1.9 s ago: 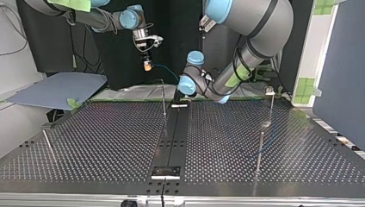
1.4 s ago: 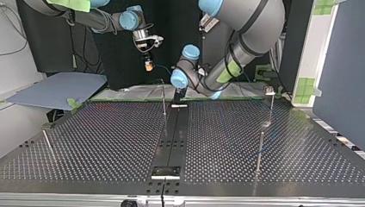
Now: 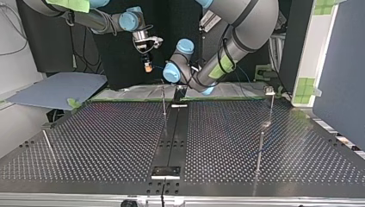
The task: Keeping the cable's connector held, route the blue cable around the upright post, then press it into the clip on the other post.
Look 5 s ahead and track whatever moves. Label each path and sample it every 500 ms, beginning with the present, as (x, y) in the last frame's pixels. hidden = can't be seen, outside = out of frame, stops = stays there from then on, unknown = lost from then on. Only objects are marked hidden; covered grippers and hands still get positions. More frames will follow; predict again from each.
robot's left gripper: (174, 83) (175, 83) (173, 88) (170, 91) (169, 93) (172, 91) (172, 93) (170, 95) stops
robot's right gripper: (149, 68) (149, 68) (148, 71) (144, 77) (142, 80) (142, 81) (140, 82) (139, 86) (137, 90) (135, 91) (134, 92)

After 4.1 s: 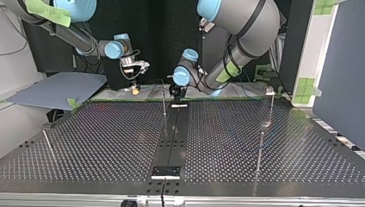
robot's left gripper: (171, 97) (172, 98) (170, 97) (173, 94) (174, 95) (171, 95) (171, 102) (172, 104) (176, 106) (175, 106) (176, 102)
robot's right gripper: (136, 90) (135, 91) (134, 92) (134, 92) (133, 93) (133, 95) (130, 97) (128, 99) stops

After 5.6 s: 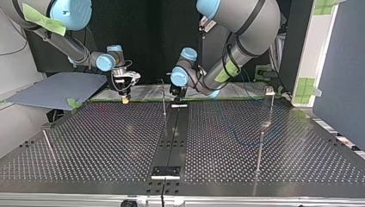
robot's left gripper: (172, 95) (170, 89) (167, 88) (168, 88) (168, 88) (166, 88) (166, 88) (166, 88) (165, 89) (172, 92) (175, 90)

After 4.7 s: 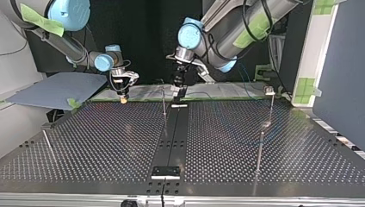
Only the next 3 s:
robot's left gripper: (173, 91) (177, 87) (182, 78) (190, 65) (198, 52) stops

